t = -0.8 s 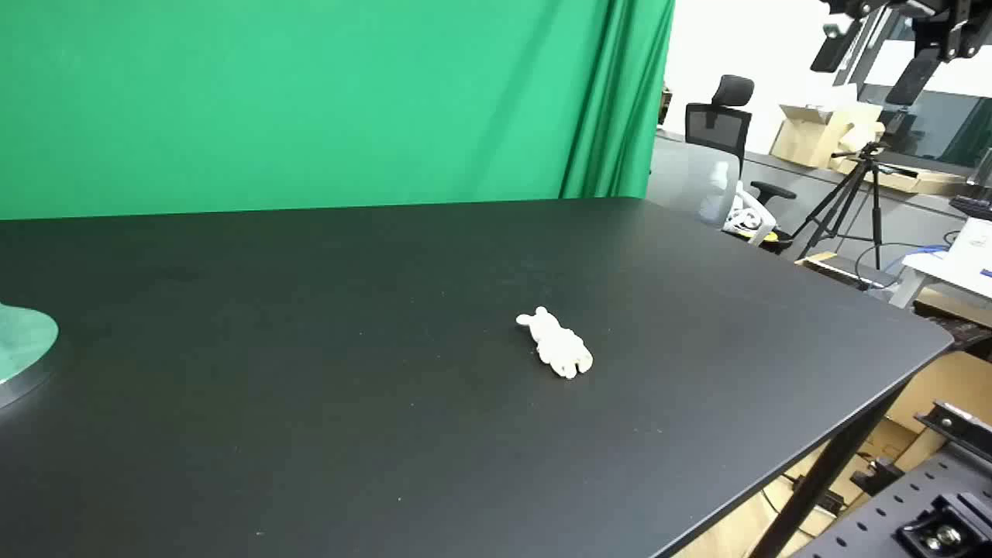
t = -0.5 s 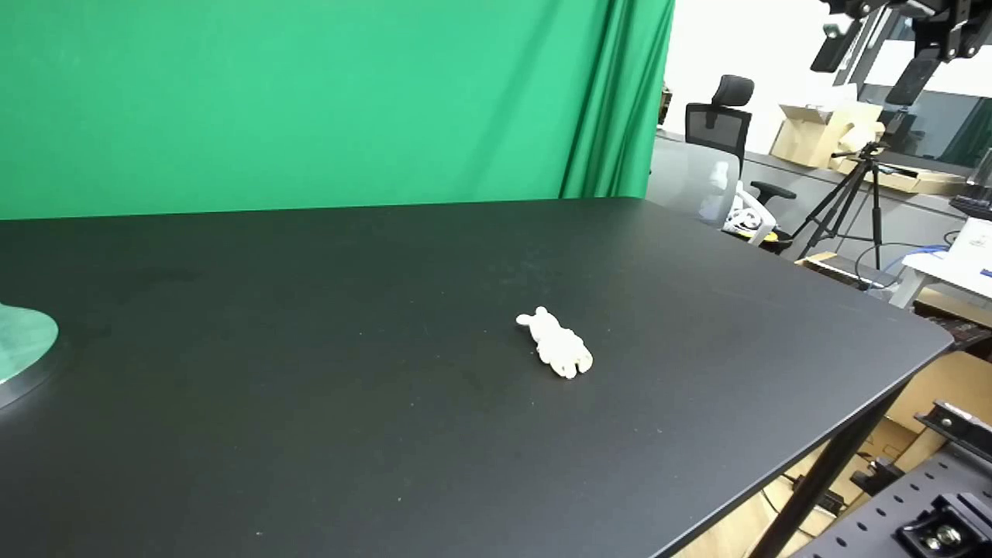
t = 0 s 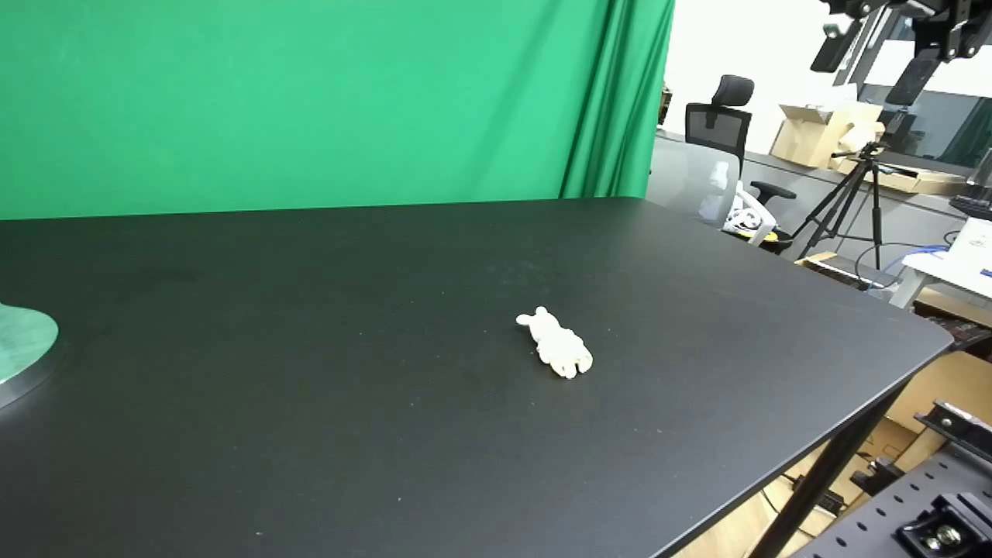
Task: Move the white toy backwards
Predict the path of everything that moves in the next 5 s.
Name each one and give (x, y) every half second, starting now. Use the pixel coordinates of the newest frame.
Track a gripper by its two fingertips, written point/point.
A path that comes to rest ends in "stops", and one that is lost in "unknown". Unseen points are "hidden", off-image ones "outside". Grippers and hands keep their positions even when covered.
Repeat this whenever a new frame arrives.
white plush toy: (556, 343) (556, 343) (556, 343) (556, 343) (556, 343) (556, 343) (558, 342) (562, 337) (551, 314) (539, 274) (529, 264)
black robot gripper: (821, 70)/(897, 102) (743, 102)/(815, 120) (685, 157)/(748, 160) (630, 212)/(685, 201) (596, 259)/(652, 243) (563, 305)/(620, 285) (538, 342)/(591, 322) (537, 347)/(570, 335) (527, 321)/(559, 310) (517, 280)/(545, 272) (507, 270)/(536, 263)

